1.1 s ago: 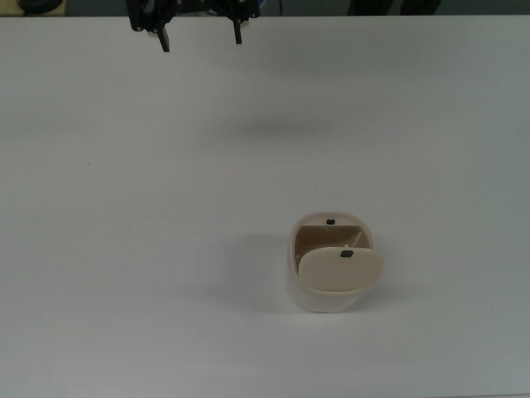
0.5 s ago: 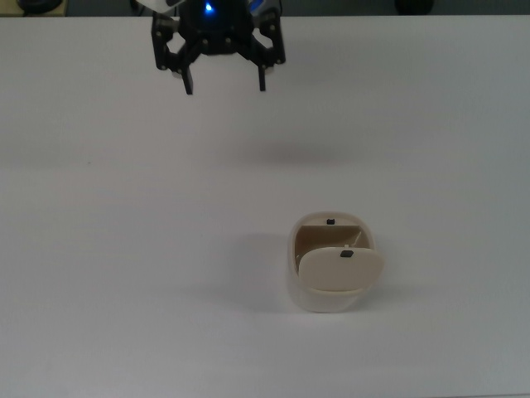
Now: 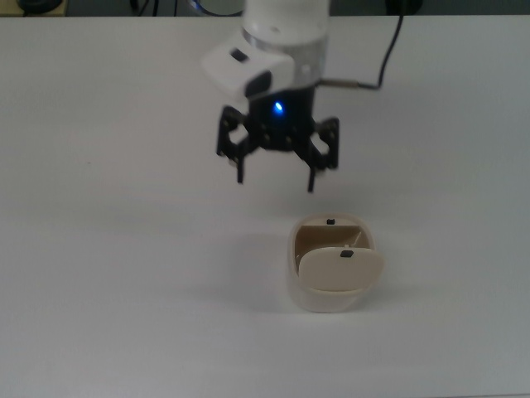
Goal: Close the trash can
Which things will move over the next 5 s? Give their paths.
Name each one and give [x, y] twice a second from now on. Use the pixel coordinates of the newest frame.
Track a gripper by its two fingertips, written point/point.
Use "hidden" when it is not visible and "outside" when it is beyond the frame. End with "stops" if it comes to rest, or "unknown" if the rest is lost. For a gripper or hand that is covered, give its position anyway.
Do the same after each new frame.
beige trash can lid: [341, 269] [341, 269] [341, 269] [340, 265] [336, 254] stops
gripper: [242, 181]/[306, 189] [285, 228]/[330, 238] [325, 238]/[336, 241] [333, 262]/[334, 262] [336, 247]/[337, 248] [331, 242]/[331, 242] [332, 226]/[333, 226] [272, 127]/[281, 128] [207, 69]/[253, 70] [192, 59]/[255, 61] [191, 59]/[254, 61]

